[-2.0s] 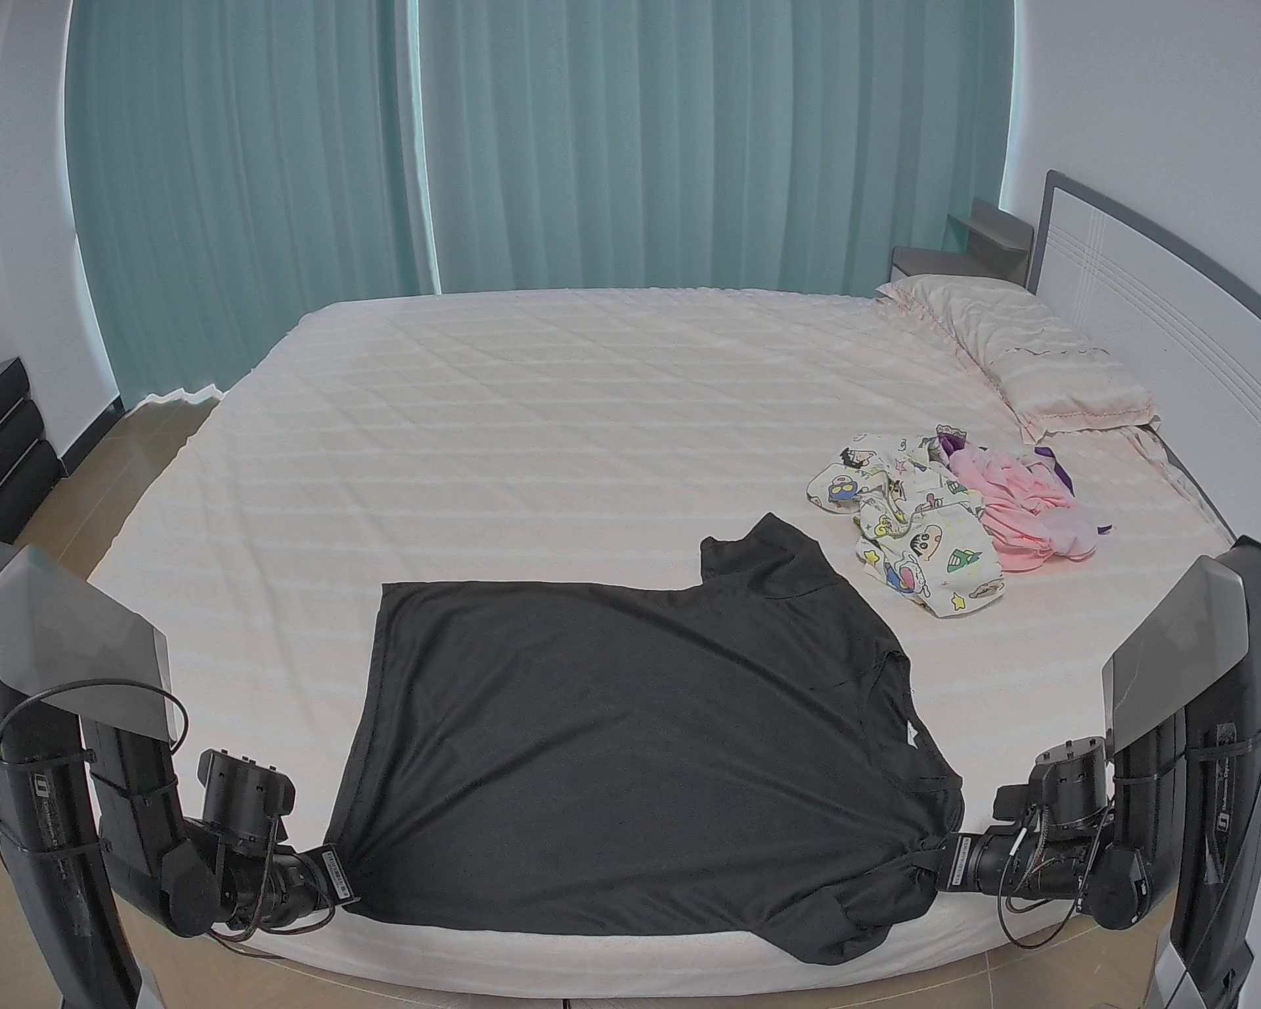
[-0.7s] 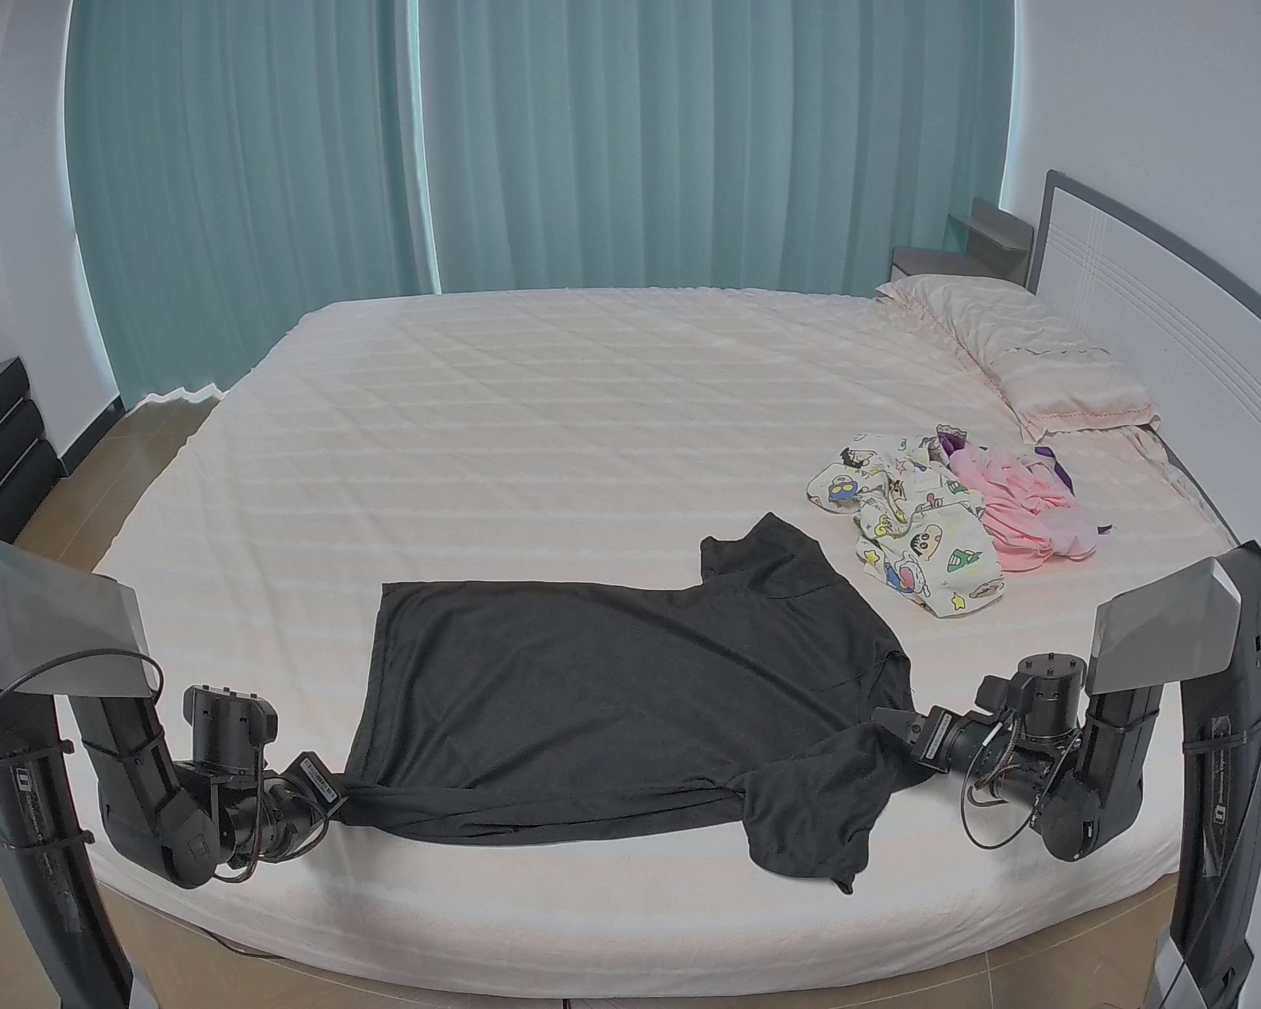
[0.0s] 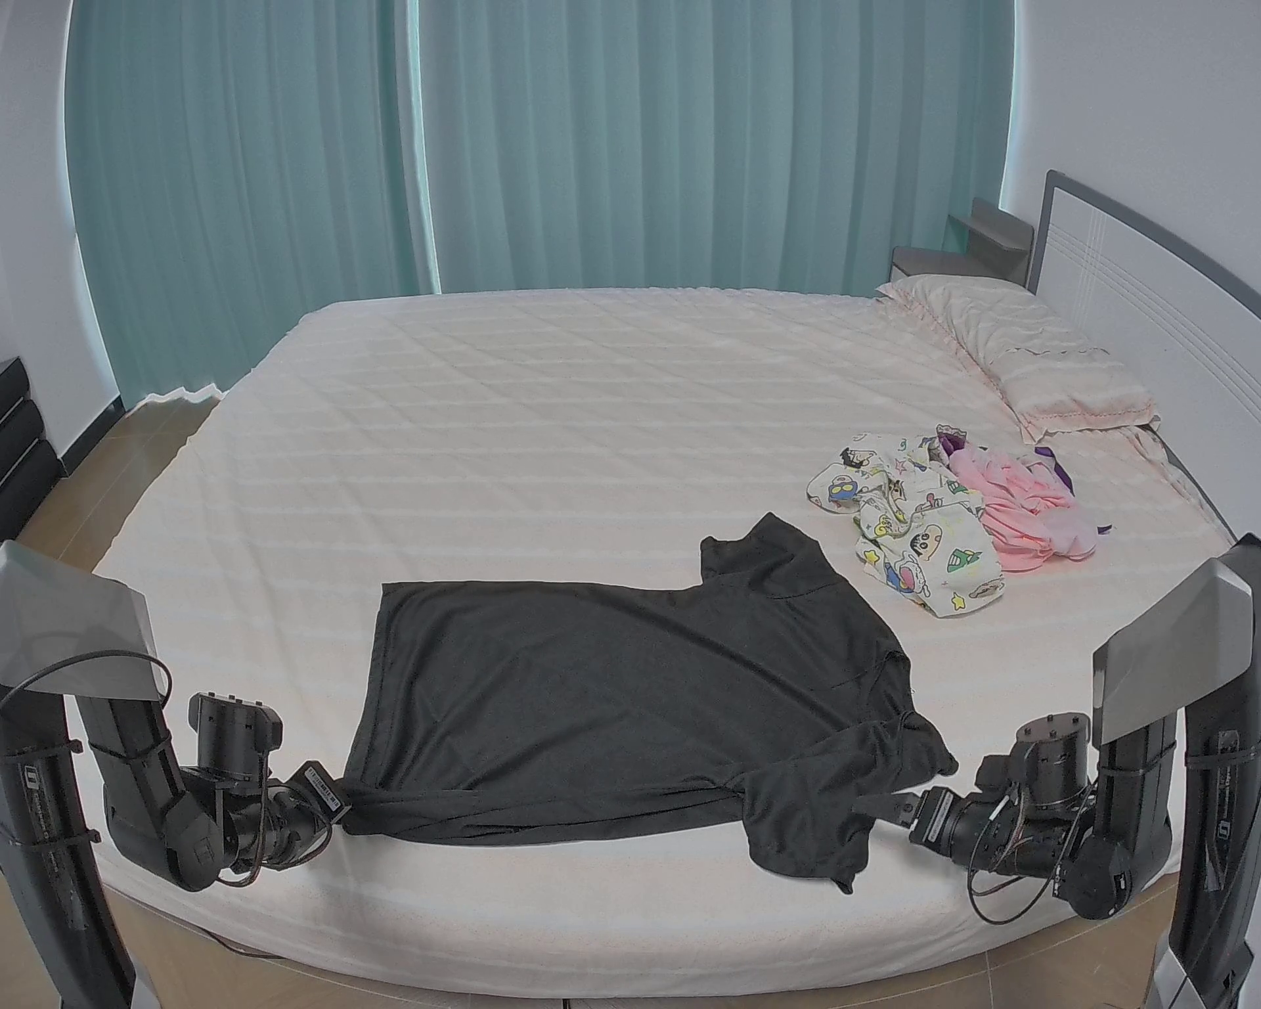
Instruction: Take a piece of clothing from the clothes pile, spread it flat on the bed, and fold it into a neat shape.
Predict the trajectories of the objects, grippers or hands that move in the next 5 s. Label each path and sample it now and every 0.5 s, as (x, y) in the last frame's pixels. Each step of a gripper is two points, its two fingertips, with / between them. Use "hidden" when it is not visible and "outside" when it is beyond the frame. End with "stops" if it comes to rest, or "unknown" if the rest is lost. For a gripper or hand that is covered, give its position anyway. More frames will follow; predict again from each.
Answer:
black T-shirt: (656, 705) (656, 705) (658, 709) (658, 725) (653, 741) (646, 755) stops
robot's left gripper: (337, 809)/(340, 806) (337, 810)/(341, 807) (338, 812)/(341, 808) (327, 830)/(331, 827) (307, 871)/(311, 870) (316, 894)/(321, 893) (317, 896)/(322, 895) (317, 894)/(322, 893) (317, 898)/(322, 897) (318, 904)/(323, 903) (316, 920)/(325, 919)
robot's right gripper: (861, 799)/(914, 830) (822, 838)/(884, 865) (851, 864)/(856, 866) (894, 899)/(897, 899) (928, 950)/(932, 950) (893, 947)/(969, 943) (875, 852)/(943, 856) (857, 830)/(902, 832) (912, 857)/(916, 857) (938, 878)/(942, 878) (952, 881)/(955, 881)

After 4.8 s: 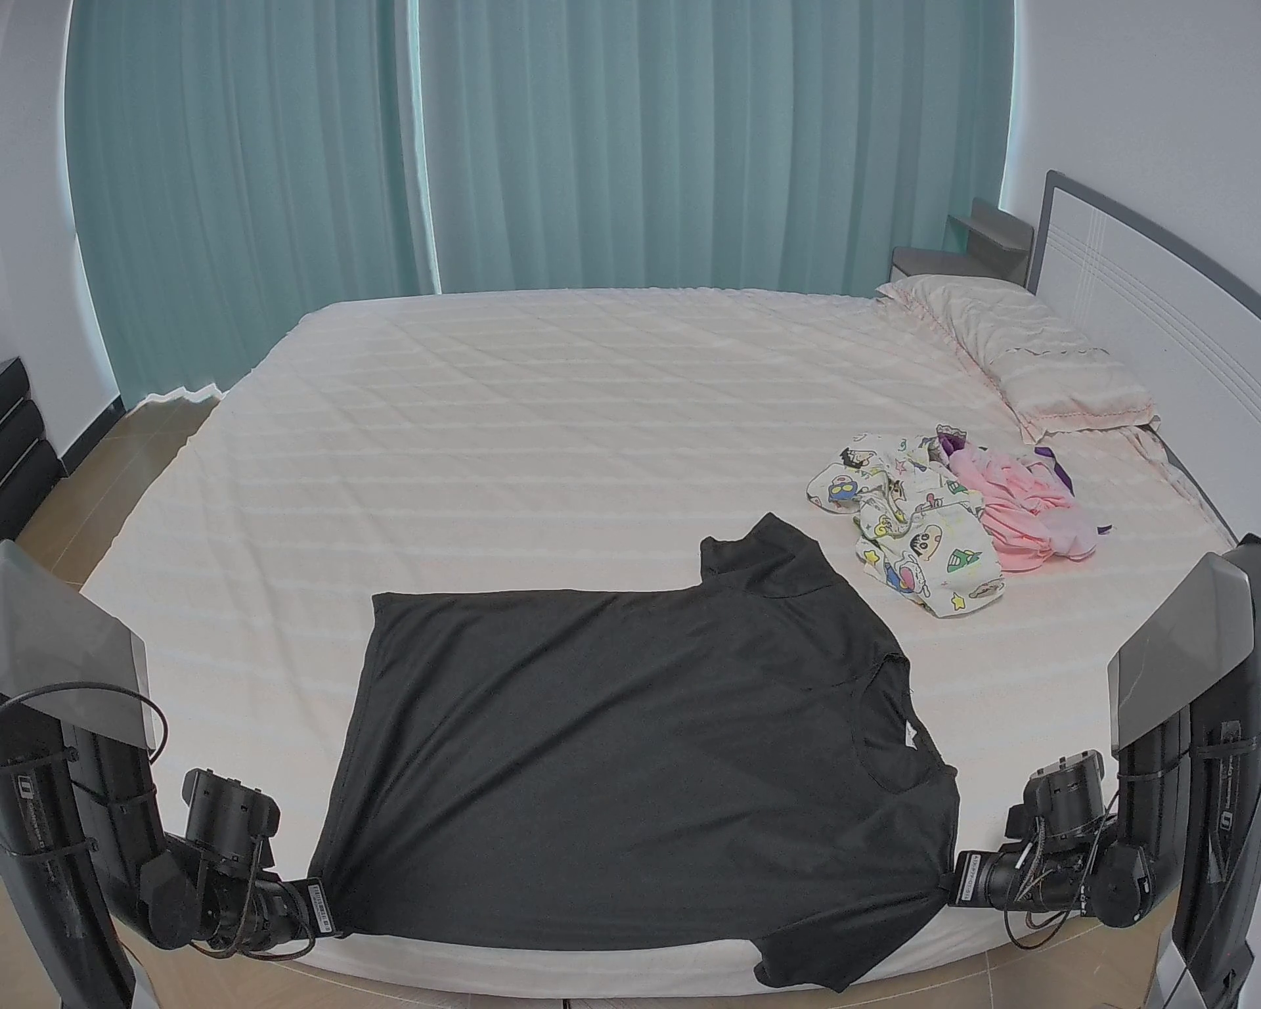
black T-shirt: (652, 761) (654, 763) (654, 763) (654, 763) (654, 769) (655, 782) (679, 791) (717, 796) (721, 836) (711, 839) (703, 843)
robot's left gripper: (317, 916)/(323, 915) (282, 927)/(363, 919) (277, 868)/(354, 849) (271, 840)/(346, 817) (272, 834)/(345, 808) (276, 824)/(346, 793) (277, 816)/(345, 779) (279, 815)/(346, 778) (280, 819)/(347, 782) (286, 823)/(354, 787) (310, 768)/(377, 725)
robot's right gripper: (946, 880)/(949, 880) (931, 882)/(984, 887) (935, 789)/(995, 810) (930, 774)/(983, 804) (926, 780)/(980, 808) (924, 784)/(979, 812) (923, 786)/(978, 813) stops

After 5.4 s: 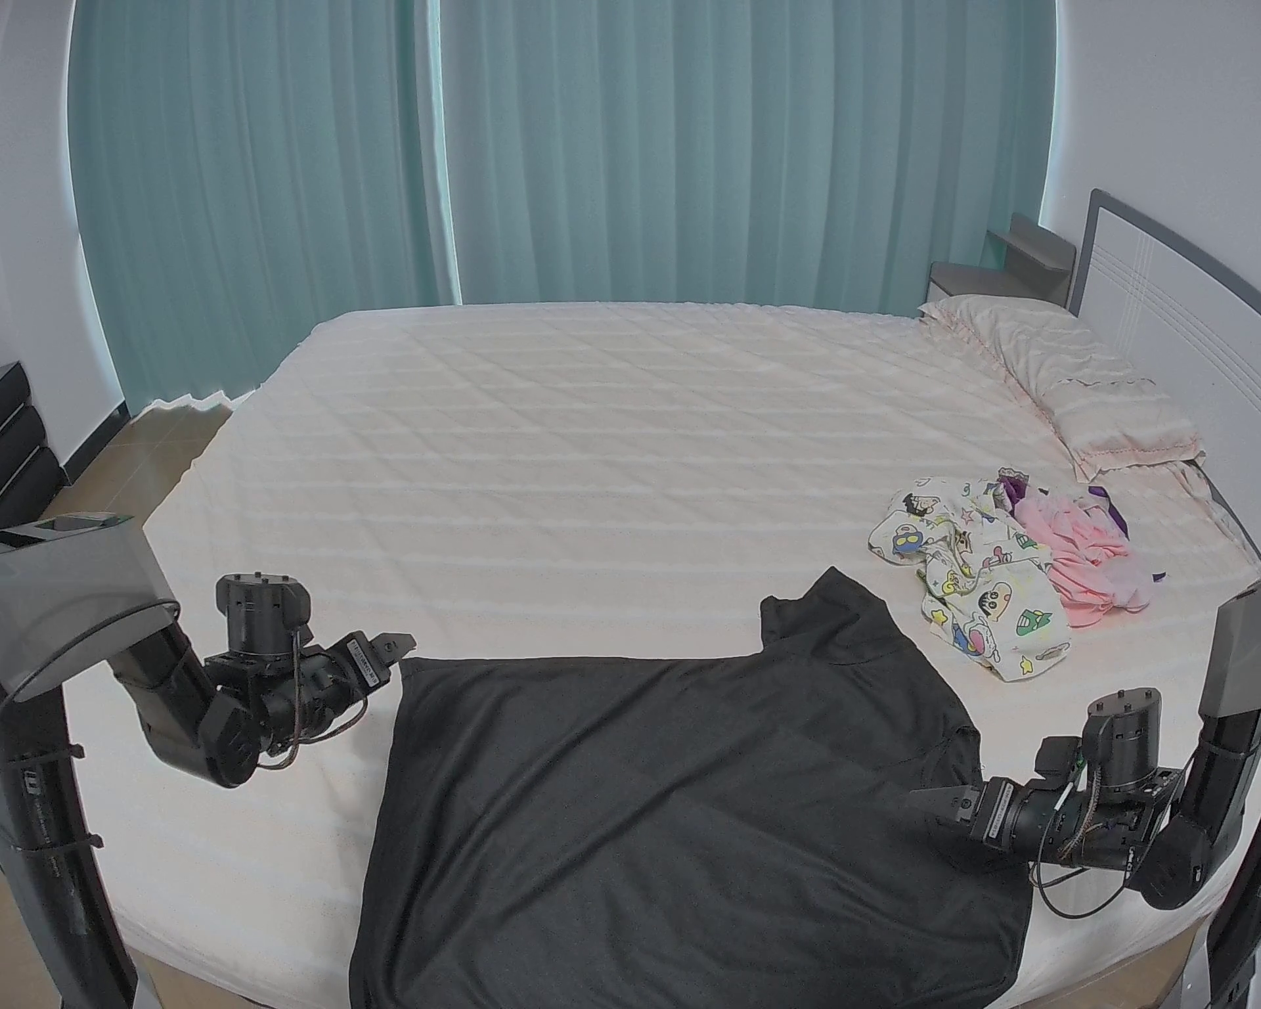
black T-shirt: (703, 843) (703, 843) (703, 843) (702, 842) (701, 842) (701, 842) (698, 830) (691, 816) stops
robot's left gripper: (346, 686)/(410, 644) (380, 670)/(446, 637) (416, 655)/(421, 653) (394, 626)/(399, 624) (394, 623)/(398, 620) (398, 621)/(403, 619) (385, 618)/(390, 615) (371, 599)/(376, 597) (356, 635)/(403, 609) (347, 648)/(410, 612) (345, 652)/(409, 616)
robot's right gripper: (911, 796)/(968, 821) (911, 803)/(968, 826) (900, 797)/(957, 819) (867, 673)/(924, 706) (854, 610)/(914, 640) (843, 593)/(901, 623) (870, 598)/(873, 600) (884, 550)/(887, 552) (858, 570)/(899, 592) (866, 602)/(919, 632) (885, 629)/(903, 638)

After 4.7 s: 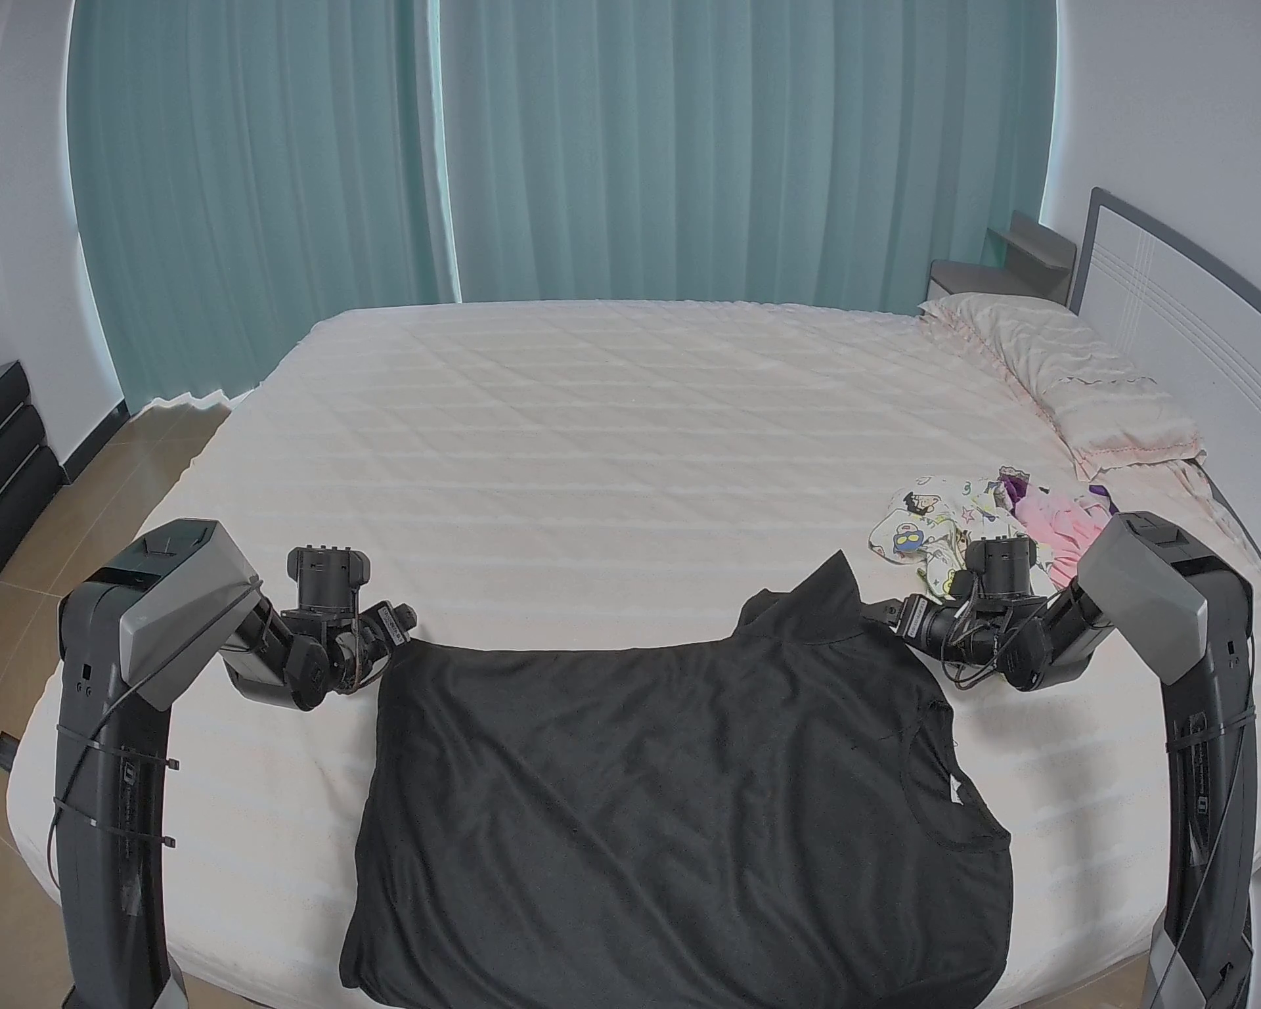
black T-shirt: (688, 826) (689, 825) (690, 824) (690, 824) (690, 823) (690, 820) (690, 822) (690, 822) (690, 822) (694, 767) (696, 726)
robot's left gripper: (346, 652)/(410, 617) (344, 647)/(408, 611) (342, 639)/(407, 602) (371, 642)/(437, 607) (406, 642)/(430, 633) (399, 609)/(403, 607) (392, 617)/(409, 609) (355, 642)/(424, 609) (326, 737)/(399, 701) (324, 826)/(398, 785) (358, 864)/(426, 817)
robot's right gripper: (866, 611)/(919, 640) (912, 632)/(915, 633) (929, 634)/(932, 636) (900, 629)/(950, 660) (876, 632)/(929, 662) (880, 624)/(933, 654) (882, 625)/(935, 656) (899, 628)/(953, 661) (923, 672)/(980, 710) (927, 706)/(976, 756) (925, 728)/(973, 781)

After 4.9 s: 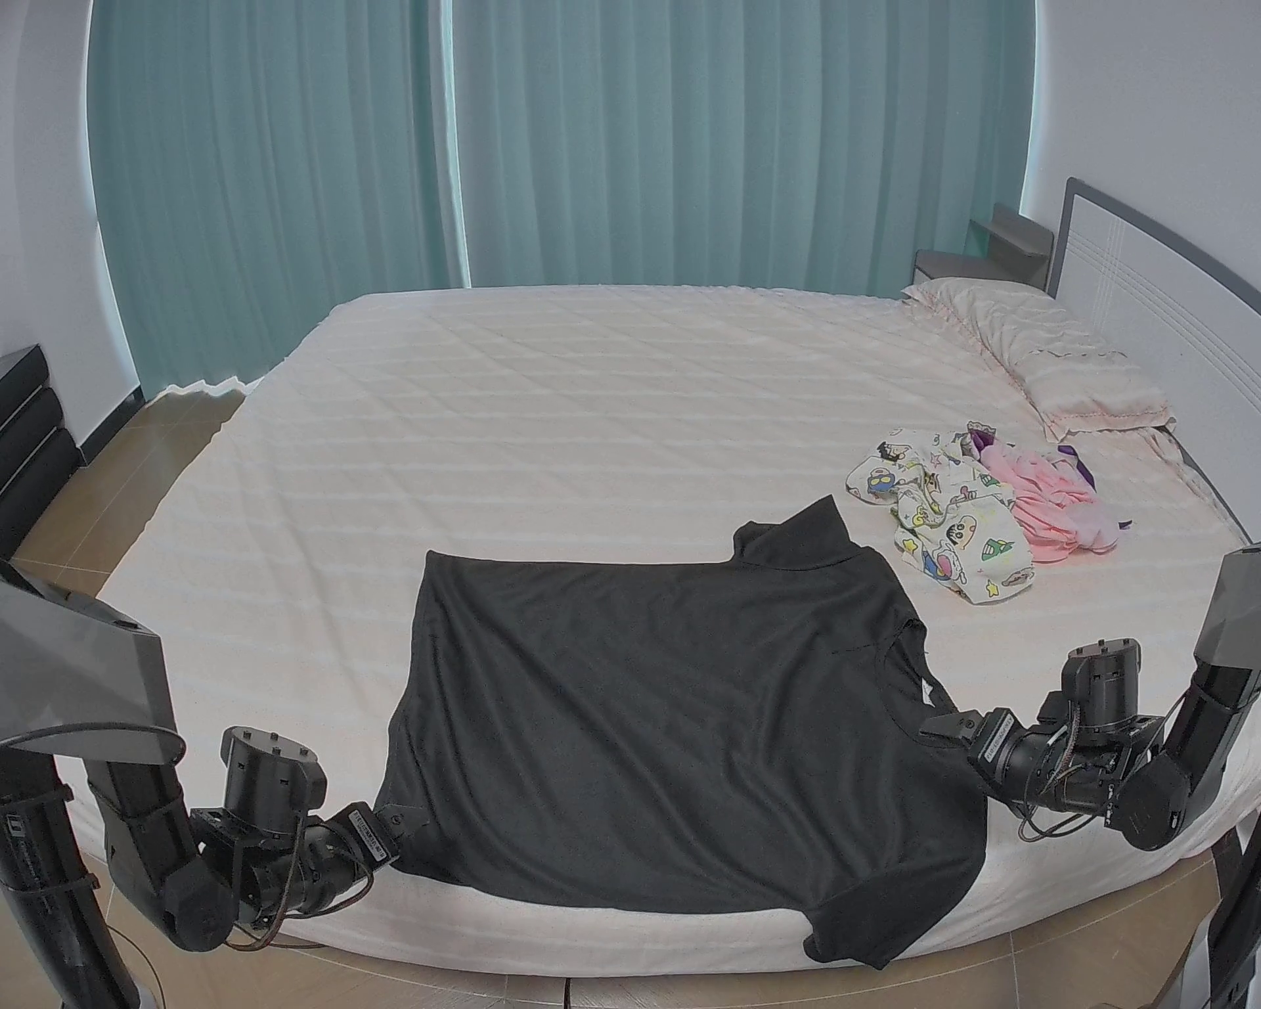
robot's left gripper: (351, 863)/(421, 818) (361, 858)/(428, 809) (390, 840)/(398, 834) (372, 847)/(376, 845) (366, 865)/(370, 862) (366, 868)/(371, 866) (378, 874)/(382, 872) stops
robot's right gripper: (926, 726)/(973, 779) (925, 730)/(973, 782) (927, 733)/(976, 783) (944, 771)/(1004, 793) (923, 796)/(983, 812) (946, 758)/(949, 760) (936, 683)/(939, 684) (936, 675)/(987, 703) (947, 753)/(995, 785) (932, 817)/(984, 836) (916, 854)/(973, 870)

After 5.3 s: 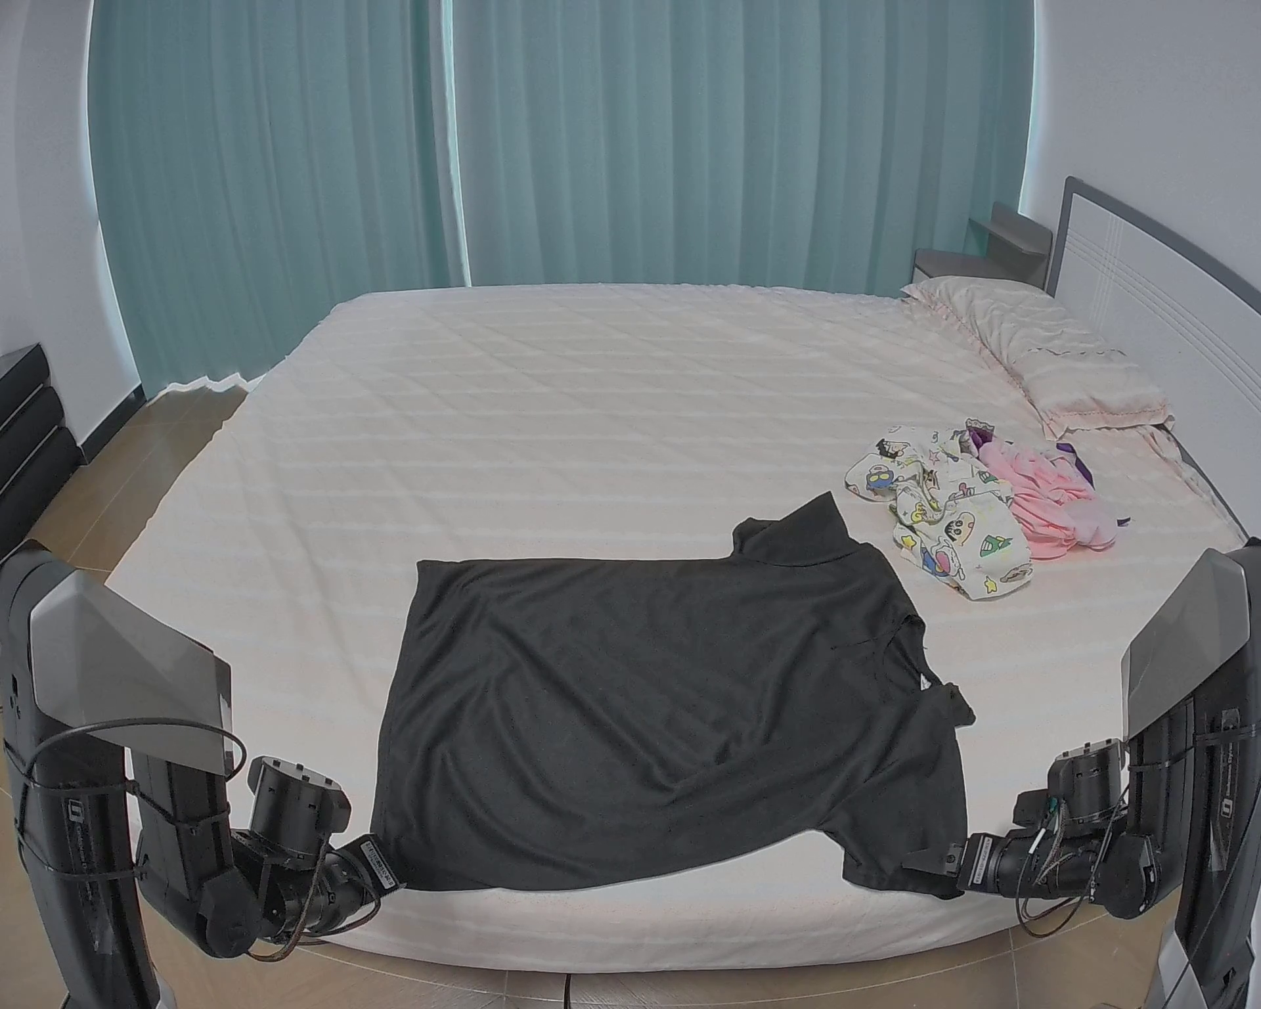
black T-shirt: (682, 711) (684, 715) (686, 720) (687, 735) (685, 756) (680, 776) (683, 758) (686, 739) (688, 727) stops
robot's left gripper: (381, 875)/(386, 872) (381, 875)/(386, 873) (368, 871)/(372, 869) (347, 877)/(352, 876) (338, 902)/(343, 901) (331, 944)/(337, 944) (332, 929)/(337, 929) (331, 844)/(336, 842) (333, 784)/(338, 783) (347, 754)/(352, 752) (365, 730)/(369, 728)
robot's right gripper: (909, 859)/(968, 873) (943, 882)/(947, 882) (987, 908)/(991, 908) (1014, 924)/(1018, 924) (1024, 938)/(1028, 938) (1034, 952)/(1038, 951) (1036, 913)/(1040, 913) (1044, 804)/(1047, 804) (1031, 763)/(1035, 763) (1009, 722)/(1013, 722) (995, 710)/(999, 710)

